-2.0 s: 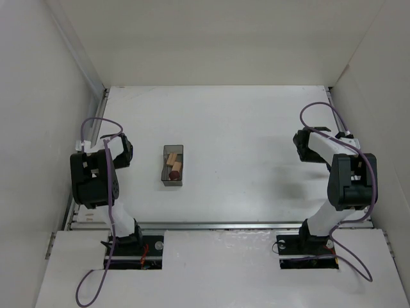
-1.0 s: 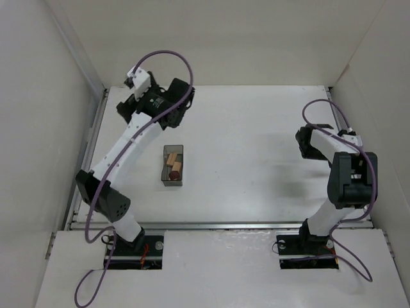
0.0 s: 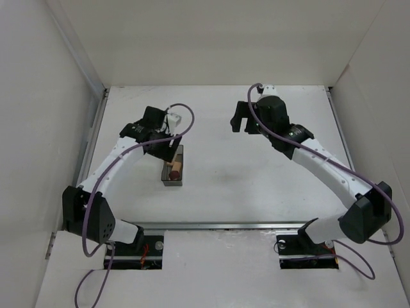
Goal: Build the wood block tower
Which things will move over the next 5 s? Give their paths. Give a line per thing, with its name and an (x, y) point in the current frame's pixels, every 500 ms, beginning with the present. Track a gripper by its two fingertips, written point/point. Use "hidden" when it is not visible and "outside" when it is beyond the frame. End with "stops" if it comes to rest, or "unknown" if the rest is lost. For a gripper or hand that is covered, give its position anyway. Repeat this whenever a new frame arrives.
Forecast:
smoky transparent plastic bin: (172, 166) (172, 166) (170, 163) (181, 142) (190, 144) (186, 146) (187, 146) (189, 147) (191, 149) (190, 147) (193, 146)
long light wood block: (171, 160) (171, 160) (172, 159) hidden hidden (187, 141) (189, 141) (192, 142) (194, 145) (193, 145) hidden
short rounded tan wood block: (176, 168) (176, 168) (172, 167) hidden hidden (183, 148) (184, 148) (187, 149) (187, 151) (186, 150) hidden
dark red wood wedge: (174, 175) (174, 175) (168, 174) hidden hidden (177, 155) (179, 155) (181, 157) (182, 159) (180, 156) (183, 156)
robot's left gripper: (157, 151)/(172, 158) (162, 166)/(170, 168) (160, 164)/(161, 164) (177, 133)/(178, 134) (191, 131)/(202, 147) (171, 126)/(186, 139) (177, 128)/(187, 137) (180, 130)/(191, 140) (182, 133)/(194, 144) (183, 139)/(189, 146) (185, 137)/(190, 143)
robot's right gripper: (231, 122)/(252, 122) (227, 140)/(248, 139) (233, 135)/(255, 135) (243, 131)/(267, 132) (248, 135)/(272, 136) (243, 138)/(266, 138) (242, 142)/(265, 140) stops

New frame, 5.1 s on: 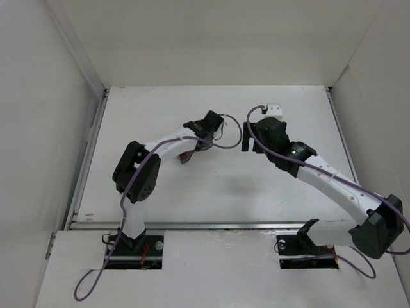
smoky transparent plastic bin: (194, 146) (197, 148) (198, 150) (198, 153) (195, 155) (195, 155) (195, 155) (198, 155) stops
dark red wood wedge: (184, 157) (236, 170) (252, 177) (259, 180) stops
robot's left gripper: (188, 138)/(192, 142) (189, 139)/(189, 140) (191, 145)/(192, 147) (202, 141)/(216, 159) (197, 139)/(211, 156) (192, 137)/(205, 155) (183, 125)/(199, 142) (184, 138)/(199, 151) (189, 135)/(205, 145) (190, 147)/(203, 154) (191, 146)/(199, 151)
robot's right gripper: (244, 140)/(268, 139) (250, 140)/(274, 143) (246, 136)/(268, 139) (248, 126)/(271, 130) (237, 129)/(259, 130) (240, 117)/(262, 118) (242, 106)/(264, 106) (247, 115)/(270, 115) (247, 118)/(270, 118) (248, 118)/(270, 118) (250, 119)/(273, 119)

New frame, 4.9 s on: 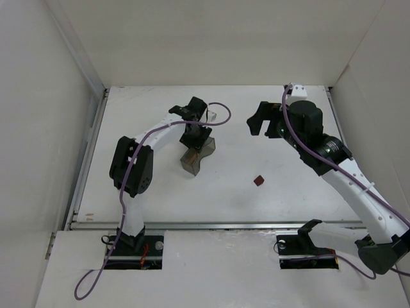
smoky transparent plastic bin: (198, 155) (205, 145) (196, 143) (183, 145) (174, 145) stops
long light wood block: (195, 155) (207, 166) (217, 173) (217, 173) (217, 173) (217, 172) (216, 154) (214, 147) (216, 145) (217, 144) (217, 162)
short rounded tan wood block: (192, 158) (223, 164) (238, 171) stops
robot's left gripper: (192, 148)/(200, 152) (200, 144)/(205, 150) (189, 128)/(197, 132) (172, 147)/(177, 144) (162, 148)/(171, 144) (153, 141)/(165, 140) (165, 118)/(174, 128) (207, 122)/(202, 142) (215, 138)/(213, 145) (216, 137)/(216, 144) (217, 154)/(218, 160)
robot's right gripper: (249, 119)/(272, 119) (259, 117)/(283, 121) (250, 126)/(273, 128) (221, 152)/(241, 153) (211, 169)/(231, 168) (214, 173)/(221, 172) (214, 151)/(220, 147) (210, 151)/(213, 143) (210, 149)/(214, 141) (217, 153)/(231, 134) (248, 155)/(268, 141)

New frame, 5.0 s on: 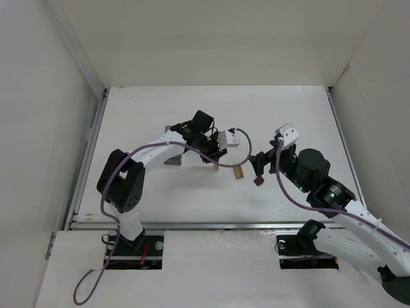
short rounded tan wood block: (238, 171) (238, 171) (238, 171) (238, 171) (238, 171) (239, 171) (240, 171) hidden hidden (218, 156) (218, 156)
robot's left gripper: (217, 154)/(218, 160) (220, 157)/(220, 163) (219, 153)/(219, 170) (203, 136)/(207, 158) (162, 124)/(179, 140) (161, 125)/(179, 140) (161, 125)/(179, 140) (155, 131)/(174, 145) (143, 136)/(164, 147) stops
robot's right gripper: (248, 155)/(268, 141) (249, 161)/(269, 147) (249, 161)/(269, 148) (242, 157)/(263, 147) (233, 167)/(247, 161) (231, 170)/(242, 165) (237, 173)/(243, 170) (231, 137)/(234, 129) (221, 157)/(220, 150) (220, 160)/(219, 153) (219, 160)/(218, 153)

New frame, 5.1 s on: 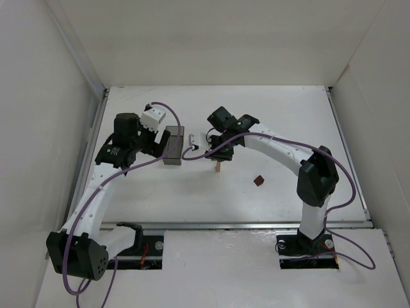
dark red wood wedge: (259, 180) (259, 180) (259, 180) (259, 180) (259, 180) (259, 180) (259, 180) (259, 178) (246, 165) (223, 144) (225, 137)
robot's right gripper: (219, 161)/(218, 154) (219, 162)/(218, 155) (220, 165)/(219, 154) (219, 164)/(220, 142) (252, 121)/(277, 121) (257, 166)/(272, 178) (257, 174)/(267, 186) (260, 175)/(264, 180) (256, 144)/(262, 147) (220, 129)/(225, 127) (225, 131)/(232, 132)

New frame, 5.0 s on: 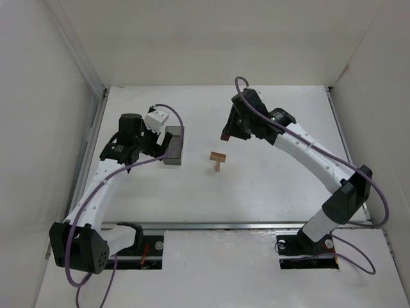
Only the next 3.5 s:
dark red wood wedge: (225, 137) (218, 150) (218, 153) stops
robot's left gripper: (144, 136)/(165, 148) (145, 136)/(166, 148) (145, 137)/(166, 149) (146, 138)/(167, 150) (146, 138)/(166, 150) (145, 138)/(166, 150) (137, 135)/(160, 145) (130, 130)/(154, 138)
robot's right gripper: (224, 131)/(231, 133) (217, 145)/(224, 147) (217, 148)/(224, 150) (217, 150)/(223, 152) (215, 149)/(224, 151) (212, 146)/(228, 149) (303, 94)/(326, 107) (319, 106)/(342, 118)

